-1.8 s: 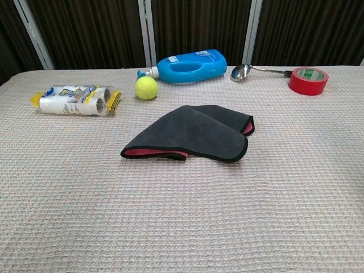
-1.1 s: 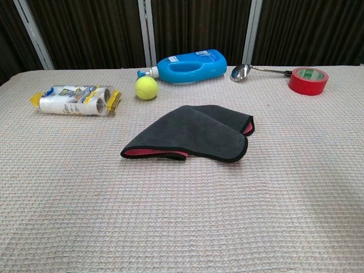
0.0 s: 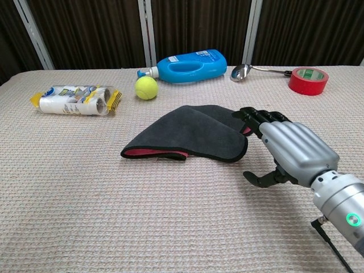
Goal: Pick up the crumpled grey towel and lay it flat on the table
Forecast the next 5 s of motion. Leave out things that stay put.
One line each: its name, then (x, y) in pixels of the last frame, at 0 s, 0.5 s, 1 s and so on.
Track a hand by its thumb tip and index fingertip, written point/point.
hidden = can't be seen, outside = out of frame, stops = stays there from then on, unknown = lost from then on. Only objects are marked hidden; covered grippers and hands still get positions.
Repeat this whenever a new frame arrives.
grey and pink towel: (191, 133) (191, 133) (191, 132) (191, 132) (190, 132) (190, 132) (191, 132) (190, 132) (190, 131) (191, 129) (198, 119)
right robot hand: (244, 173)/(233, 115) (233, 166)/(225, 112) (230, 160)/(223, 105) (233, 162)/(226, 107) (229, 154)/(222, 103) (232, 142)/(225, 97) (237, 144)/(232, 119) (229, 139)/(227, 124) (225, 136)/(224, 124) (222, 116)/(222, 108) (220, 74)/(219, 67)

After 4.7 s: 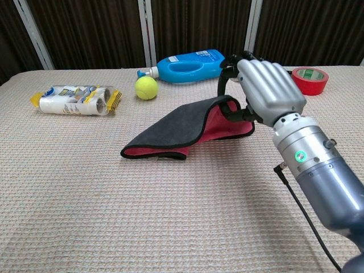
grey and pink towel: (192, 127) (203, 114) (205, 102) (197, 88) (192, 91) (192, 91) (195, 85) (196, 84) (197, 84) (192, 85) (189, 86)
left robot hand: outside outside outside (35, 138)/(28, 73) (102, 138)/(90, 79) (142, 147)/(122, 92) (162, 146)/(140, 91) (178, 148)/(156, 92) (182, 148)/(160, 92) (167, 137)/(145, 84) (162, 136)/(144, 91)
right robot hand: (221, 104)/(220, 97) (218, 54)/(218, 47) (211, 26)/(212, 16) (200, 3)/(202, 0) (193, 6)/(195, 0) (192, 7)/(194, 0) (193, 1)/(196, 0) (196, 2)/(198, 0) stops

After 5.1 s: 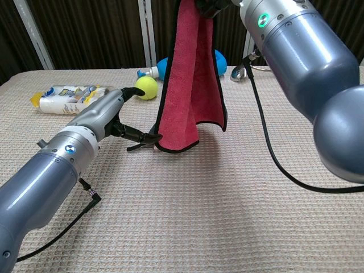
grey and pink towel: (189, 86) (193, 86) (195, 85) (196, 81) (199, 74) (202, 71) (206, 59) (211, 60) (216, 77) (213, 90) (212, 109)
left robot hand: (162, 136)/(144, 93) (173, 137)/(163, 131) (167, 122)/(158, 122) (155, 96)/(145, 99) (144, 60)/(134, 62) (149, 30)/(138, 31) (164, 7)/(154, 6) (185, 4)/(175, 5) (183, 35)/(172, 36) (158, 67)/(145, 70) (146, 95)/(130, 99)
right robot hand: (197, 2)/(199, 0) (200, 2)/(202, 0) (210, 1)/(212, 0) (223, 0)/(225, 0) (239, 0)/(241, 0) (248, 0)/(251, 0) (251, 0)/(254, 0) (250, 0)/(252, 0) (259, 20)/(261, 11) (273, 43)/(276, 31) (290, 74)/(292, 56)

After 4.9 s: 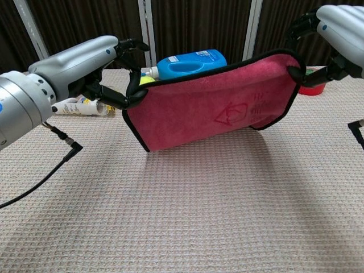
grey and pink towel: (212, 106) (213, 120) (210, 136) (208, 150) (208, 157) (208, 165) (208, 172) (207, 180) (207, 194) (208, 197) (208, 197)
left robot hand: (146, 91)/(131, 96) (143, 109)/(126, 114) (135, 128)/(116, 134) (127, 149)/(108, 156) (127, 163)/(108, 169) (129, 179)/(110, 184) (130, 196)/(117, 195) (131, 219)/(135, 190) (118, 234)/(141, 162) (60, 160)/(61, 94) (19, 102)/(0, 48)
right robot hand: (288, 69)/(291, 51) (295, 92)/(295, 74) (295, 116)/(294, 99) (293, 143)/(292, 127) (293, 163)/(292, 147) (293, 181)/(290, 167) (295, 196)/(290, 183) (300, 204)/(268, 161) (309, 204)/(270, 151) (336, 152)/(325, 98) (355, 112)/(363, 60)

